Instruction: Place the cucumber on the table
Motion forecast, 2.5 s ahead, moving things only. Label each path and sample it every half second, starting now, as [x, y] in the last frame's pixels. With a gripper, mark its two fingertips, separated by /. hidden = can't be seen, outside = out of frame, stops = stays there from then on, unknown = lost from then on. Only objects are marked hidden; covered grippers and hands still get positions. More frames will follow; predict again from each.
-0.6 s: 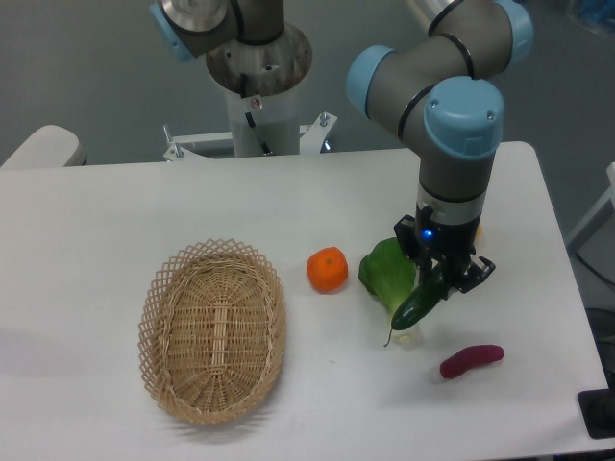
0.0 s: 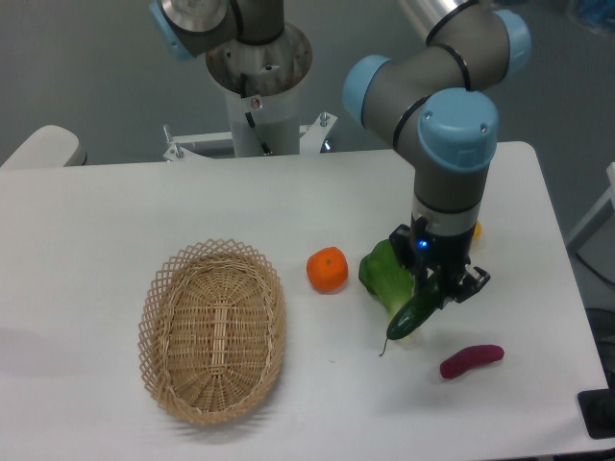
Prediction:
dark green cucumber: [417, 309] [400, 341] [369, 388] [335, 383] [339, 388] [342, 392]
gripper: [441, 300]/[428, 291] [420, 327]/[407, 320] [384, 371]/[370, 369] [350, 366]/[337, 364] [338, 367]/[321, 363] [374, 370]/[319, 359]

